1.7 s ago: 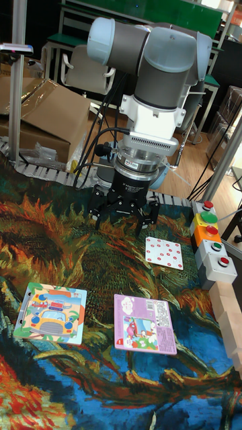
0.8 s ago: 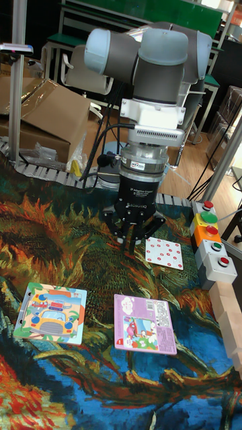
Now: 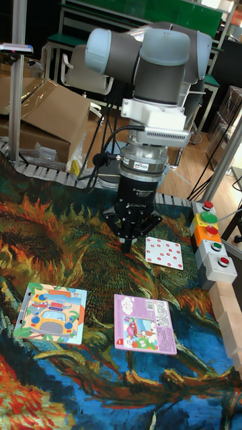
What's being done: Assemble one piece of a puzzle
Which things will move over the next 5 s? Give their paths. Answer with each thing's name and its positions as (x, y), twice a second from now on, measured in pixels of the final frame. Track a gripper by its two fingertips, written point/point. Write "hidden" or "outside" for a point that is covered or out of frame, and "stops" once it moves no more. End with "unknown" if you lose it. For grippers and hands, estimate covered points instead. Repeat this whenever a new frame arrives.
black two-finger gripper: (124, 253)/(127, 253) (121, 250)/(124, 250) (120, 252)/(123, 252) (118, 259)/(121, 258) (121, 270)/(123, 268) (123, 280)/(124, 278) (124, 285)/(125, 282) (123, 285)/(124, 282) (119, 281)/(120, 278) (116, 277)/(117, 275) (115, 275)/(116, 273)

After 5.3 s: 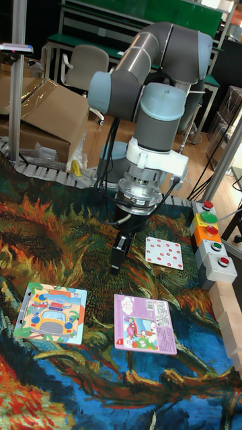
black two-finger gripper: (114, 274)/(115, 272) (120, 281)/(121, 277) (126, 288)/(128, 283) (130, 292)/(131, 286) (132, 291)/(132, 285) (132, 296)/(133, 286) (133, 302)/(134, 288) (137, 311)/(137, 294) (141, 320)/(140, 300) (142, 325)/(141, 303) (141, 326)/(140, 305)

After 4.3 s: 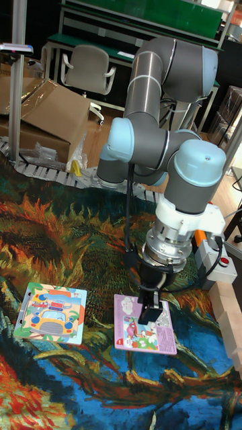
black two-finger gripper: (143, 324)/(142, 303) (142, 326)/(141, 305) (141, 327)/(140, 306) (140, 329)/(139, 308) (140, 333)/(139, 311) (141, 336)/(139, 314) (141, 337)/(139, 315) stops

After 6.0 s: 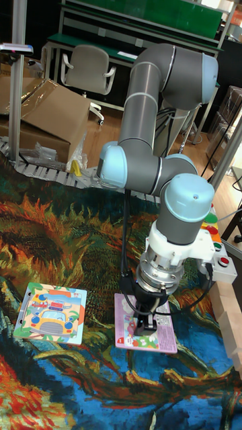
small colourful puzzle piece: (141, 325) (139, 323) (138, 322) (132, 319) (127, 317) (120, 315) (112, 312) (95, 309) (79, 305) (67, 302) (57, 298)
black two-finger gripper: (138, 335)/(138, 316) (137, 333)/(137, 315) (136, 331)/(135, 313) (130, 329)/(130, 311) (124, 327)/(125, 308) (118, 324)/(119, 306) (109, 322)/(110, 303) (92, 317)/(94, 300) (76, 314)/(79, 296) (64, 311)/(67, 294) (55, 308)/(58, 290)

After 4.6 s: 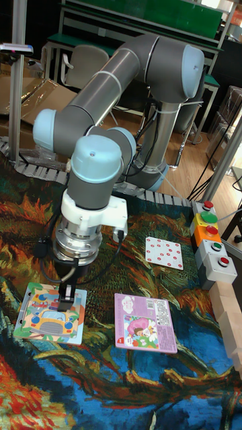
small colourful puzzle piece: (64, 302) (55, 298) (48, 295) (47, 294) (46, 294) (46, 294) (47, 295) (47, 297) (45, 301) (45, 303) (47, 305)
black two-finger gripper: (62, 311)/(65, 293) (53, 307)/(57, 289) (46, 304)/(50, 286) (45, 303)/(49, 286) (44, 303)/(48, 286) (43, 303)/(47, 286) (44, 305)/(48, 287) (45, 306)/(49, 288) (44, 310)/(42, 293) (45, 313)/(40, 296) (48, 314)/(42, 297)

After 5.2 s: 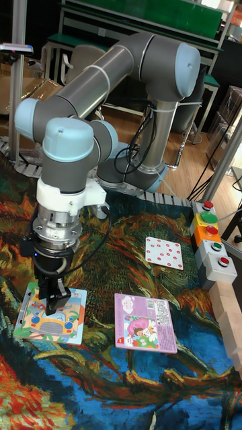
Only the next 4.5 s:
small colourful puzzle piece: (48, 305) (43, 304) (38, 303) (40, 302) (47, 302) (48, 299) (48, 298) (49, 298) (49, 298) (51, 297)
black two-finger gripper: (49, 314)/(42, 298) (46, 312)/(36, 297) (43, 310)/(29, 297) (47, 309)/(31, 297) (55, 308)/(39, 297) (56, 305)/(39, 294) (56, 304)/(39, 293) (56, 304)/(39, 294) (57, 304)/(40, 294) (58, 303)/(42, 293)

